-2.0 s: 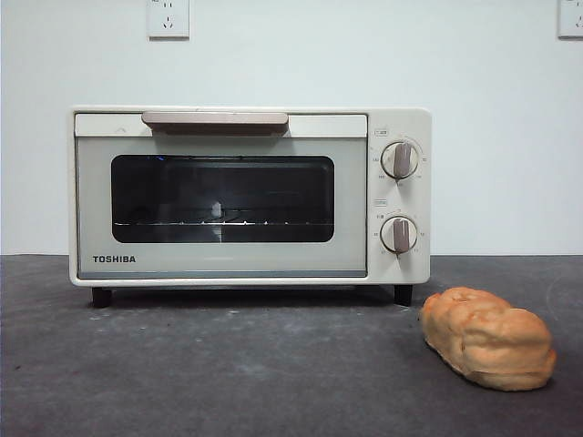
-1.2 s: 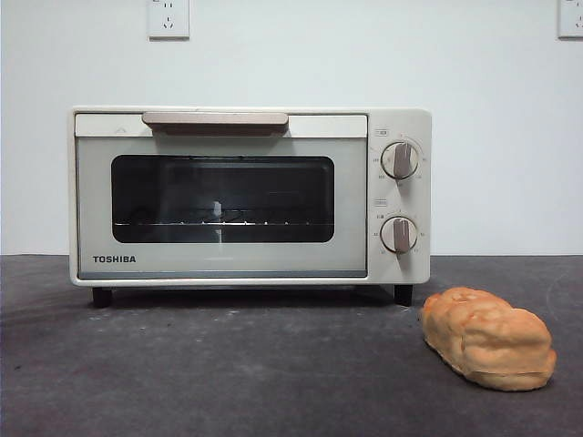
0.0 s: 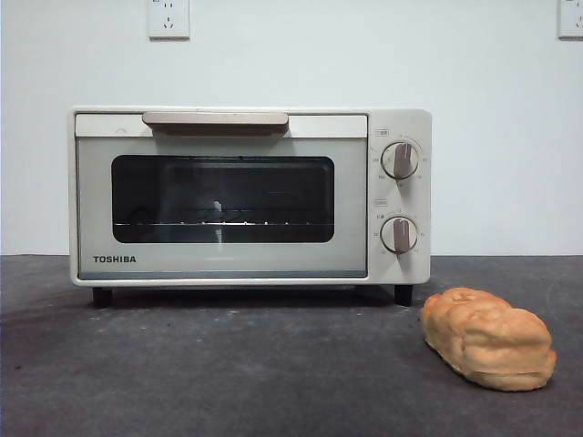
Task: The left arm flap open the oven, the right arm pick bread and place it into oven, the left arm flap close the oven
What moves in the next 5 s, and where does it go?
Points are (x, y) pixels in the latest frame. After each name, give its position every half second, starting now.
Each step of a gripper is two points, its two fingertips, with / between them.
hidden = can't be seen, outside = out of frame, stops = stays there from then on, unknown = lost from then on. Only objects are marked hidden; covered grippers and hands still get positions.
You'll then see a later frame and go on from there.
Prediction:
golden bread loaf: (488, 339) (488, 339) (488, 339) (489, 339) (489, 298) (509, 162) (524, 81) (525, 76) (529, 63) (528, 60) (508, 51)
oven door with glass window and handle: (221, 196) (221, 196) (221, 196) (221, 196) (221, 196) (221, 196) (221, 196) (221, 196) (221, 196) (211, 221) (208, 288)
left gripper: outside outside outside outside outside (113, 15)/(119, 5) (167, 73)/(174, 66) (192, 110)/(199, 104) (200, 116)/(207, 111) (186, 192)/(198, 186) (168, 222)/(180, 217)
right gripper: outside (522, 101)/(581, 103) (450, 262)/(539, 260) (435, 340)/(516, 328) (447, 306)/(510, 291) (468, 170)/(533, 156) (483, 93)/(554, 77) (483, 87)/(555, 72) (487, 75)/(559, 59) (486, 71)/(558, 57) (466, 61)/(538, 48)

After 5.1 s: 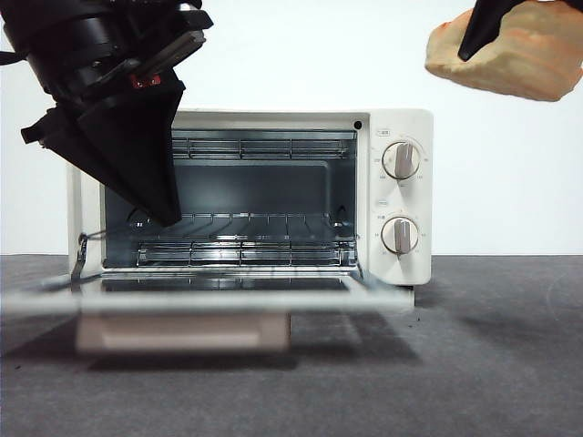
golden bread loaf: (506, 49) (432, 99) (307, 144) (277, 200) (281, 210) (282, 212) (282, 212) (282, 212) (282, 212) (283, 210) (286, 202)
oven door with glass window and handle: (208, 297) (208, 300) (208, 300) (208, 300) (208, 300) (208, 300) (208, 300) (208, 300) (208, 300) (208, 291) (211, 259)
left gripper: (166, 225)/(178, 219) (79, 112)/(89, 106) outside outside outside outside outside (9, 213)/(18, 205) (3, 281)/(7, 272) (18, 324)/(29, 316) (37, 295)/(46, 286)
right gripper: (463, 59)/(535, 47) (390, 104)/(466, 99) (275, 147)/(337, 144) (246, 201)/(304, 200) (248, 206)/(316, 212) (262, 148)/(343, 161) (304, 29)/(390, 46) (390, 9)/(470, 18) (463, 28)/(533, 34) (551, 10)/(581, 16) outside

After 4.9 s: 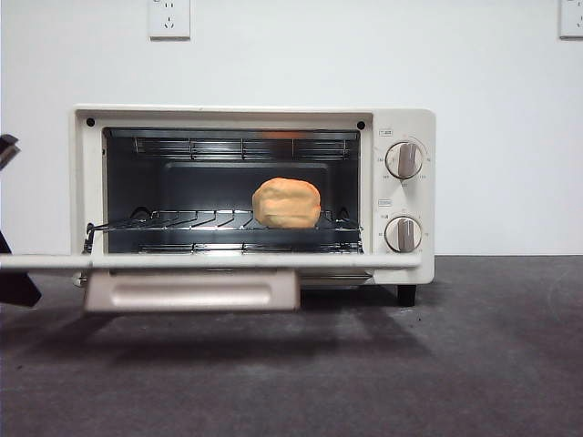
oven door with glass window and handle: (210, 269) (219, 195) stops
left gripper: (31, 306)/(40, 297) (80, 216)/(86, 209) (90, 189)/(95, 182) (59, 141)/(66, 133) outside outside outside outside outside outside outside
right gripper: outside outside outside outside (450, 31)/(454, 38) (446, 26)/(451, 33) (434, 17)/(440, 25) (415, 3)/(423, 11) stops

